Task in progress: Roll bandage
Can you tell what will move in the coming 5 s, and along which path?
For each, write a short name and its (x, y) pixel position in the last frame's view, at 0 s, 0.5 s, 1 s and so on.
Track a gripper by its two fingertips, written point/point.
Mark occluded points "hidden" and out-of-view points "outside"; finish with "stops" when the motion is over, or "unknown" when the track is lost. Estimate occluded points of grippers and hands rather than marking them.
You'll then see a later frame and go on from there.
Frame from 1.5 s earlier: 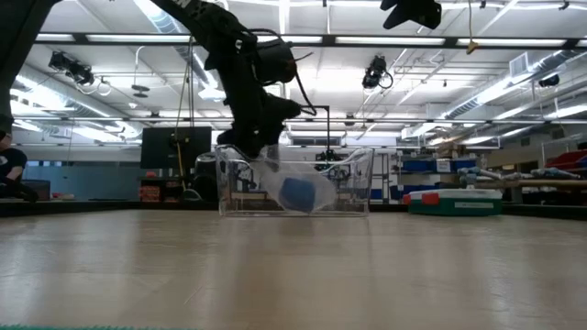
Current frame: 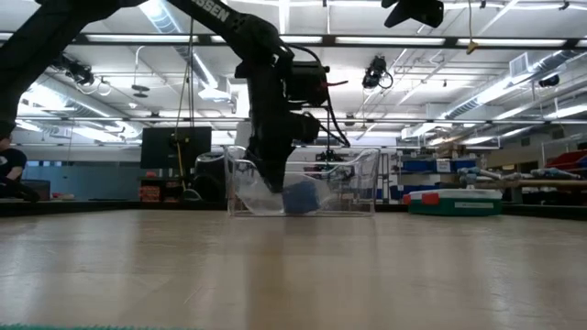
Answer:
robot's left gripper: (274, 195)/(277, 194) (267, 145)/(269, 142) outside outside (247, 39)/(247, 39) (220, 56)/(219, 56) (212, 55)/(212, 55) (201, 52)/(201, 52) (178, 93)/(178, 93) (140, 140)/(140, 140) (124, 167)/(122, 166)
robot's right gripper: (384, 8)/(386, 24) (383, 9)/(386, 25) outside outside/(429, 4) (439, 43)/(435, 57) (443, 82)/(443, 82) (450, 83)/(450, 83) (459, 87)/(459, 87) (470, 82)/(470, 82) stops

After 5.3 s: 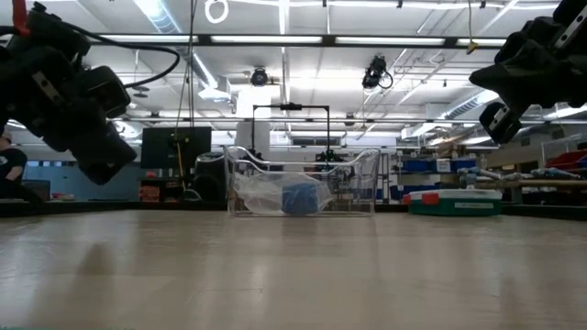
robot's left gripper: (129, 159)/(127, 157) (137, 117)/(135, 114) (132, 52)/(129, 49) (132, 67)/(130, 64) stops
robot's right gripper: (471, 80)/(471, 80) (481, 47)/(481, 47) (484, 27)/(484, 28) stops

